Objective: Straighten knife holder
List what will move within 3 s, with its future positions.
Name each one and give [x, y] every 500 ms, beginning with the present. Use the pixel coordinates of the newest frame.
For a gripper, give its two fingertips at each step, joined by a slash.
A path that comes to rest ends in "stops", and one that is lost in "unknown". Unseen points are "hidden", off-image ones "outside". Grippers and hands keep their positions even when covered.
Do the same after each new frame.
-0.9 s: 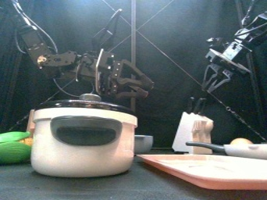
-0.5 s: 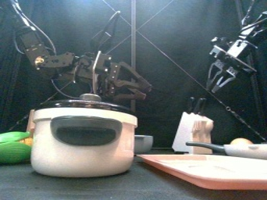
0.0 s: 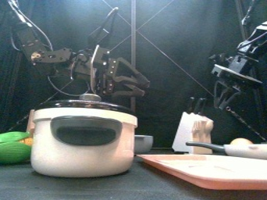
white knife holder: [193, 131] [193, 131] [192, 131] [188, 131] [184, 131] stops
left gripper: [149, 86]/[143, 95] [142, 88]/[140, 93] [137, 88]/[135, 92] [134, 89]/[133, 93] [126, 90]/[124, 93] [120, 91]/[118, 94] [118, 91]/[116, 95]
right gripper: [216, 108]/[222, 109] [215, 112]/[219, 114] [210, 116]/[214, 118] [203, 117]/[207, 119] [198, 118]/[201, 120] [199, 119]/[202, 121] [206, 120]/[208, 122]

